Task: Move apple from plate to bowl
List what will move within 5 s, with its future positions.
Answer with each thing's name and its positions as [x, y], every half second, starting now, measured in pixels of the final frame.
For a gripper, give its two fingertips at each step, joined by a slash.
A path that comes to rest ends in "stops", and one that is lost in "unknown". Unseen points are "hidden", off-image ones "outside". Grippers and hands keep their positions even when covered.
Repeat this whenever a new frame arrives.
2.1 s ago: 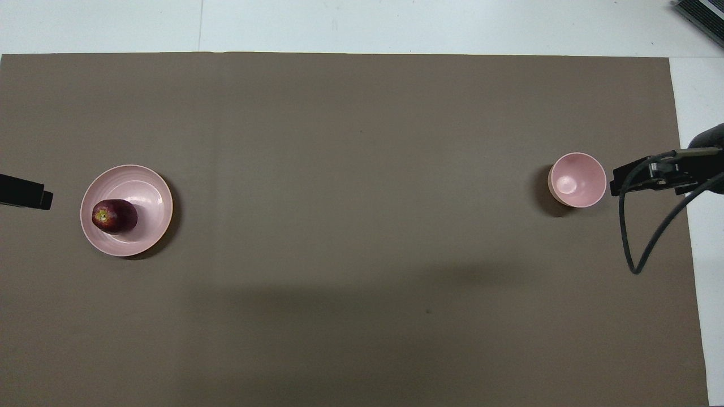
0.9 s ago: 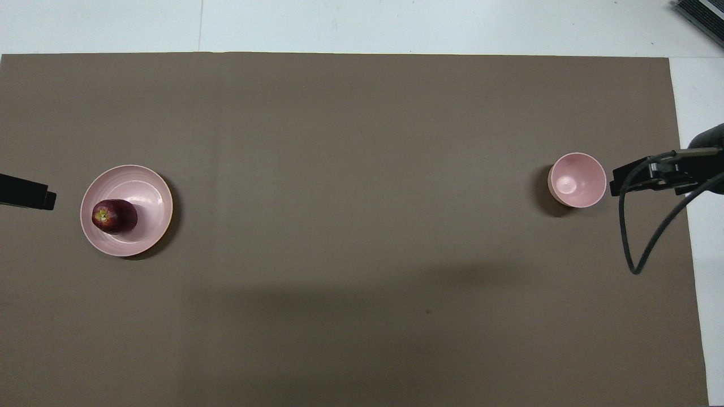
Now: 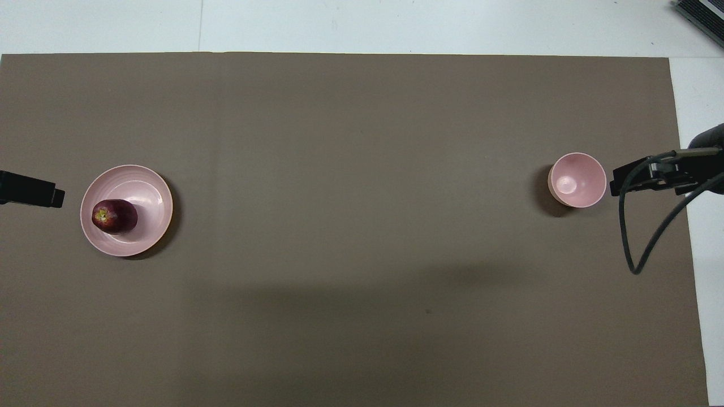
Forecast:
robot's left gripper: [57, 197]/outside [61, 197]/outside [56, 197]/outside [71, 199]/[8, 190] [70, 201]/[13, 193] [78, 199]/[26, 192] [102, 203]/[54, 197] [115, 201]/[71, 197] [126, 211]/[89, 209] [131, 216]/[97, 215] [130, 215]/[100, 215]
robot's right gripper: [676, 188]/[615, 189] [676, 188]/[615, 189] [676, 188]/[615, 189] [676, 188]/[615, 189] [676, 188]/[615, 189] [676, 188]/[615, 189] [678, 188]/[617, 188] [680, 188]/[620, 188] [678, 193]/[618, 191] [630, 225]/[577, 204] [569, 244]/[530, 202]

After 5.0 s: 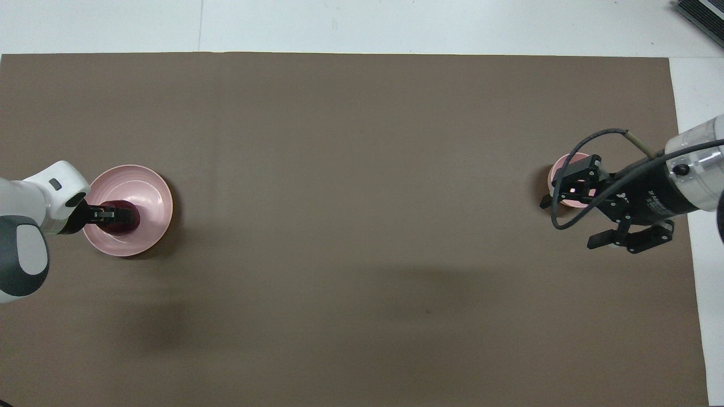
dark red apple: [118, 217] [124, 199] [198, 181] [223, 177] [296, 188] [339, 192] [348, 192] [352, 193] [359, 198] [358, 196] [361, 192]
robot's left gripper: [130, 215]/[100, 215] [144, 190]/[113, 188] [209, 174]/[180, 172] [278, 180]/[252, 182] [322, 183]/[299, 191] [348, 183]/[328, 195] [359, 184]/[339, 196] [358, 183]/[338, 196] [366, 188]/[347, 201] [365, 186]/[345, 198] [364, 185]/[335, 197]
robot's right gripper: [571, 244]/[531, 202] [502, 232]/[474, 183] [444, 234]/[421, 182] [435, 233]/[414, 180] [431, 219]/[415, 167] [404, 203]/[397, 153] [378, 207]/[373, 157] [368, 213]/[363, 164] [360, 222]/[353, 173] [356, 217]/[351, 178] [359, 214]/[354, 173]

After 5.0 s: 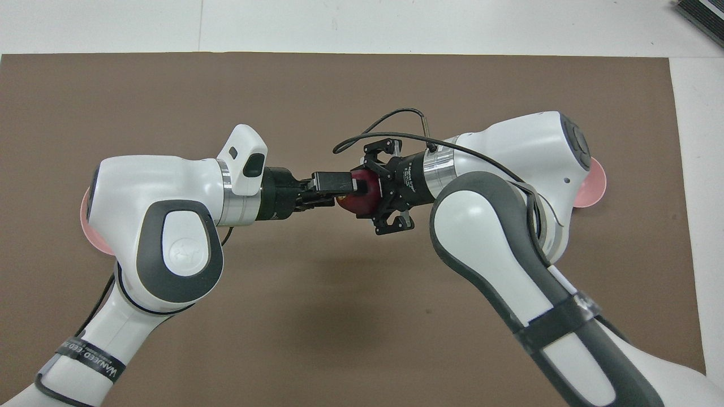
dark red apple: [361, 192] [361, 193] [371, 190] [410, 180] [481, 170] [563, 169] [598, 175] [586, 180] [578, 180] stops
robot's left gripper: [365, 185]/[336, 197] [339, 190]/[303, 193] [244, 181]/[204, 178] [191, 164]/[145, 153] [149, 163]/[93, 149] [85, 175]/[23, 162] [62, 199]/outside [50, 202]/outside stops
robot's right gripper: [359, 214]/[354, 173] [361, 217]/[355, 177] [379, 208]/[373, 167] [418, 201]/[408, 162] [481, 188]/[468, 150] [574, 183]/[554, 148] [611, 186]/[589, 158] [591, 191]/[571, 166] [607, 182]/[579, 152] [642, 170]/[600, 155] [671, 178]/[619, 168]

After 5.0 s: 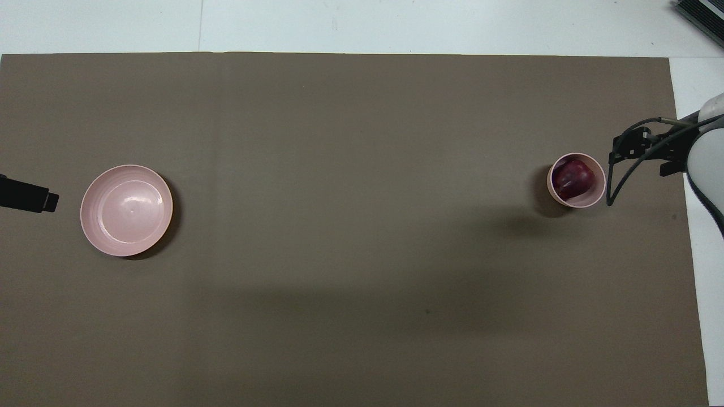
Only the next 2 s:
robot's left gripper: [49, 202]/outside [49, 202]/outside [49, 202]/outside [49, 204]/outside [43, 216]/outside
robot's right gripper: [669, 177]/[618, 167] [701, 205]/[643, 195] [695, 204]/[637, 198] [698, 210]/[639, 205] [705, 206]/[646, 200]

